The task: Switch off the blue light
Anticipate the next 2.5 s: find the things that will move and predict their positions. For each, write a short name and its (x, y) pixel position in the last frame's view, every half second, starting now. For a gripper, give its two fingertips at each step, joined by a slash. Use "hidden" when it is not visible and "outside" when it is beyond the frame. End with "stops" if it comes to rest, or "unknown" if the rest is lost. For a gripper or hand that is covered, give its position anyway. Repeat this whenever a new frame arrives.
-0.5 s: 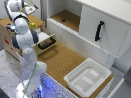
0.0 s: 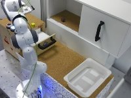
gripper: (24, 17)/(17, 20) (23, 17)/(16, 19) (21, 18)/(14, 20) (16, 19)/(8, 22) (13, 20)/(6, 22) (13, 20)/(9, 22)

